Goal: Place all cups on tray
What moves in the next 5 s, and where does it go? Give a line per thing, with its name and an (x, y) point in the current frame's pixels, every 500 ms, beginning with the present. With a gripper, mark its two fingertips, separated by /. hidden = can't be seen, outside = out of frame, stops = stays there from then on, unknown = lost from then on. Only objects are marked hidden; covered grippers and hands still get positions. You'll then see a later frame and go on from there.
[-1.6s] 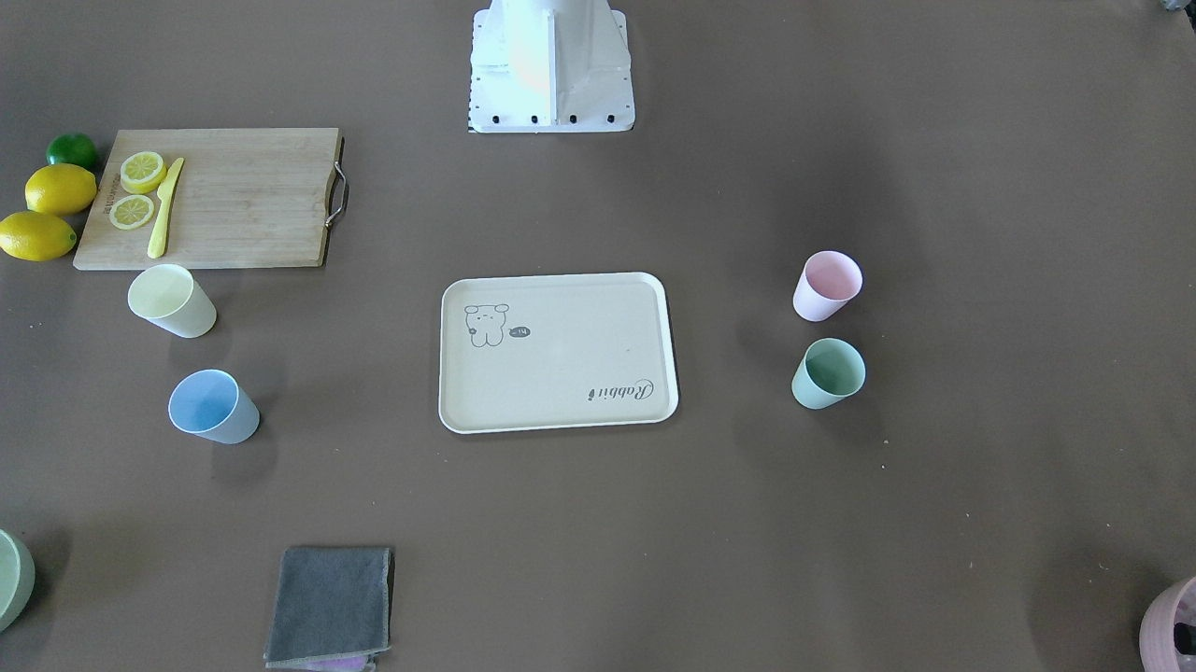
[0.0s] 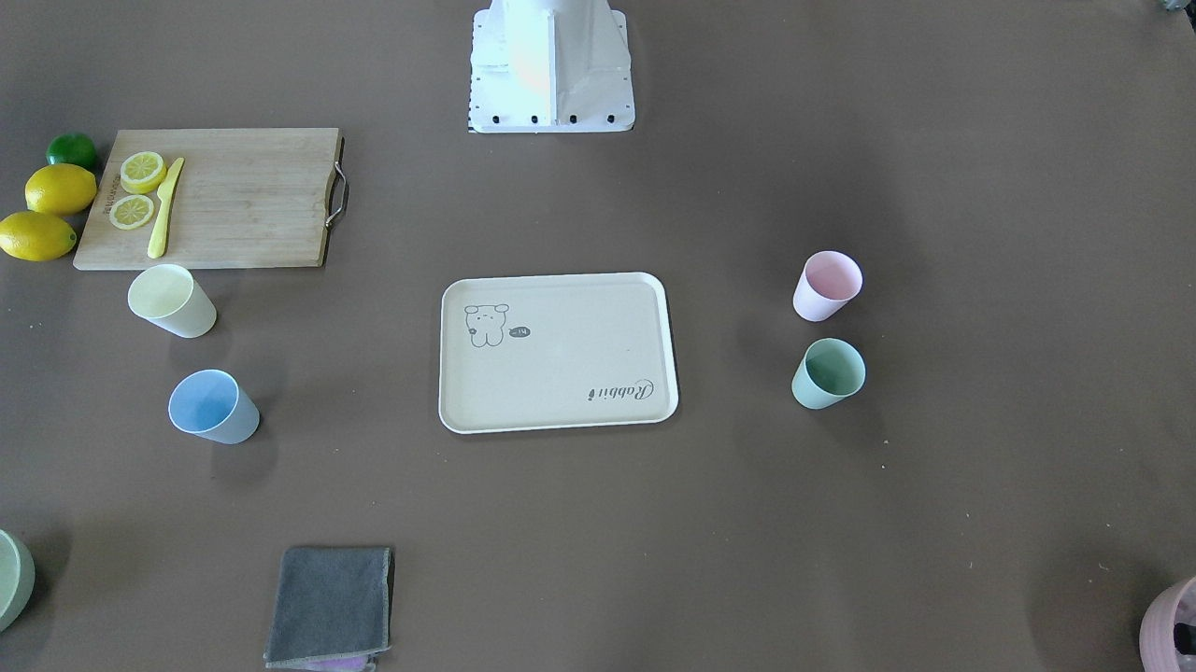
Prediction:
green cup: (828, 373) (828, 373) (828, 373) (828, 373) (828, 373) (821, 372) (785, 368) (748, 365) (707, 369) (667, 373) (644, 375)
robot's left gripper: outside outside outside/(1124, 271) (1028, 339)/(956, 318) (922, 376)/(856, 363) (877, 389)/(839, 381) (845, 378)/(838, 377) (772, 368)/(770, 368) (693, 366)/(691, 365) (671, 374)/(669, 374) (690, 375)/(657, 370)
robot's right gripper: outside outside outside (109, 334)/(23, 343) (151, 344)/(67, 352) (158, 348)/(75, 355) (158, 358)/(75, 364) (165, 387)/(83, 392) (175, 405)/(94, 409) (185, 403)/(106, 408) (193, 403)/(120, 407)

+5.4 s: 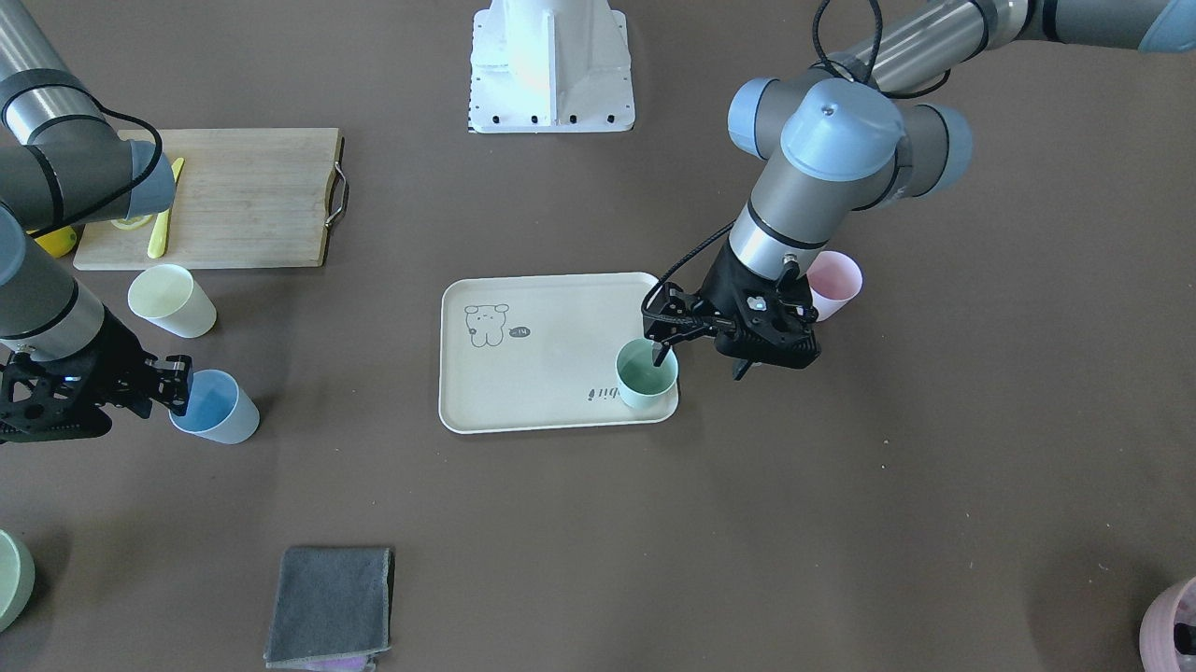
blue cup: (213, 407) (230, 414) (268, 418) (368, 399) (456, 377) (476, 371) stops
pink cup: (826, 286) (826, 286) (826, 286) (826, 286) (826, 286) (826, 286) (826, 285) (821, 281) (795, 278) (734, 278) (674, 279)
robot's left gripper: (732, 375)/(660, 362) (809, 365)/(730, 349) (901, 344)/(824, 326) (949, 334)/(875, 315) (957, 329)/(885, 311) (952, 318)/(881, 303) (902, 299)/(838, 286) (867, 293)/(839, 288) (836, 272)/(834, 272) (776, 268)/(774, 268) (704, 281)/(702, 281)
robot's right gripper: (187, 408)/(142, 411) (186, 413)/(183, 413) (233, 413)/(231, 413) (348, 389)/(346, 389) (439, 364)/(437, 363) (469, 367)/(441, 363) (450, 363)/(377, 357) (345, 349)/(262, 348) (239, 345)/(153, 348) (122, 322)/(34, 328) (46, 292)/outside

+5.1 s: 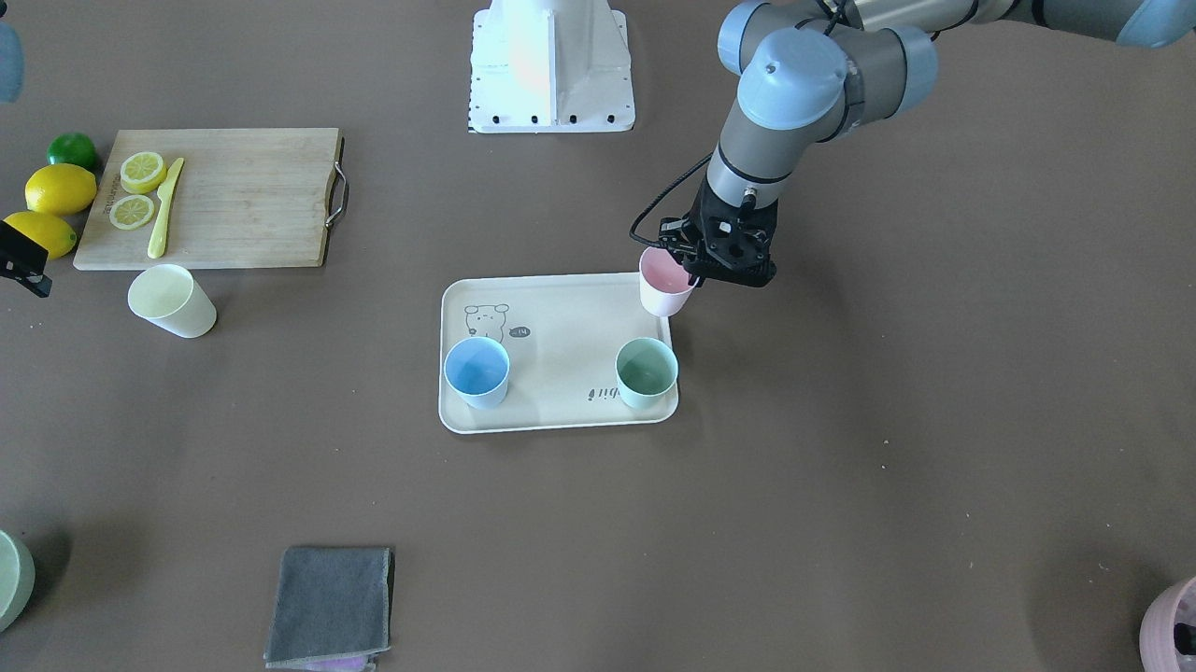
pink cup: (665, 280) (651, 287) (637, 293) stops
pale yellow cup: (172, 301) (172, 301) (172, 301) (171, 300) (170, 297) (221, 306) (303, 304) (393, 295) (474, 288) stops
robot's left gripper: (695, 282)/(694, 282) (660, 291)/(658, 290) (675, 296)/(627, 285) (727, 307)/(654, 289) (739, 312)/(666, 294) (783, 325)/(708, 305) (903, 345)/(827, 318) (928, 347)/(851, 320) (932, 347)/(854, 320) (1004, 347)/(925, 318) outside/(1152, 289)
robot's right gripper: (44, 290)/outside (45, 287)/outside (95, 289)/(16, 290) (143, 293)/(69, 295) (147, 295)/(118, 296) (172, 298)/(169, 298) (305, 295)/(302, 295) (424, 278)/(421, 278) (450, 280)/(442, 278) (428, 301)/(374, 296) (251, 339)/(168, 341)

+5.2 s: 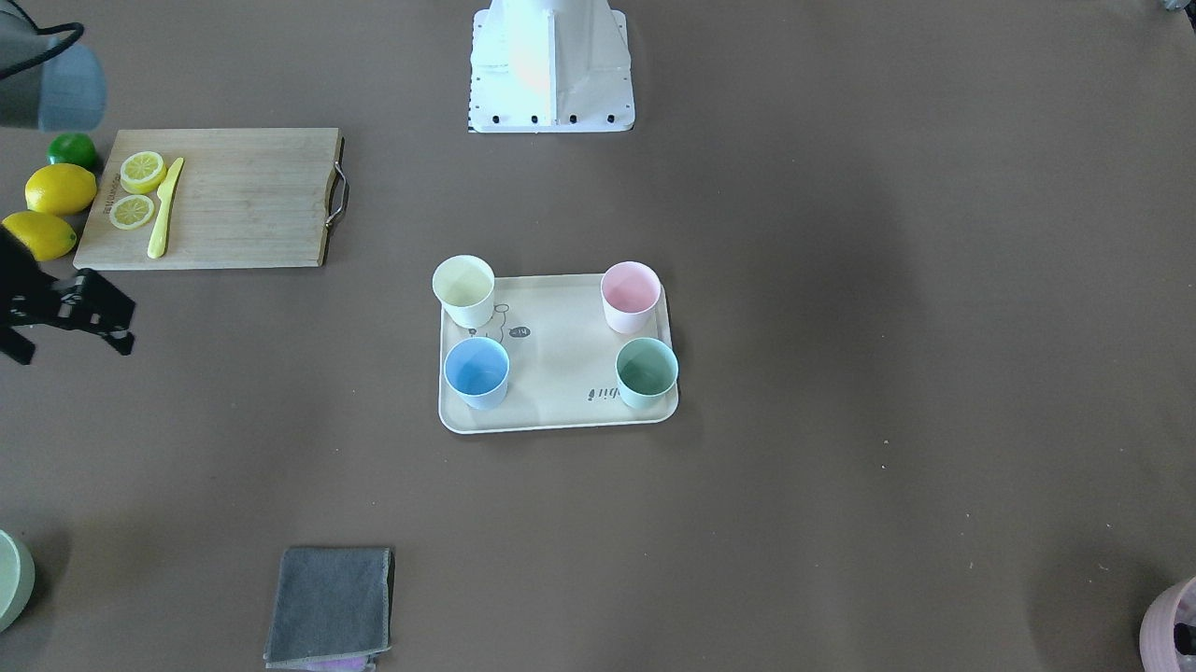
robot's right gripper: (135, 346)/(43, 355) outside outside outside outside outside stops

